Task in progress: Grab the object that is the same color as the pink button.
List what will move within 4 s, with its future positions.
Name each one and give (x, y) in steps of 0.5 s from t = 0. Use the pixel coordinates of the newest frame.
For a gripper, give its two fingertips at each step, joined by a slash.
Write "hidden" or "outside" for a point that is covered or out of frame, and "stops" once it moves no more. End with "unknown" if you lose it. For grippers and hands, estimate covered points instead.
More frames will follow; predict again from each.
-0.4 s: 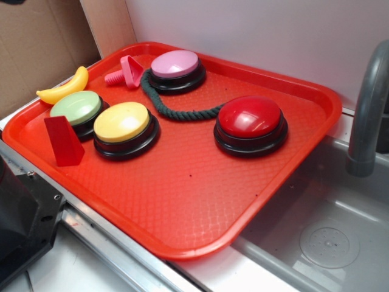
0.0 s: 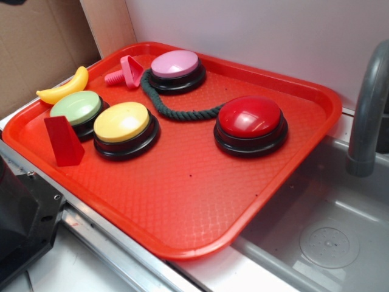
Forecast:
pink toy screw: (126, 74) (126, 74) (126, 74) (126, 74) (125, 73) (124, 73) (119, 67) (109, 52) (103, 33)
robot's right gripper: outside/(21, 4) (10, 9)/(37, 20) (42, 25)/(59, 43) (87, 44)/(103, 64) (123, 64)/(132, 84) (125, 69)/(131, 84) (122, 76)/(126, 86) (104, 50)/(114, 57) (97, 31)/(112, 37)

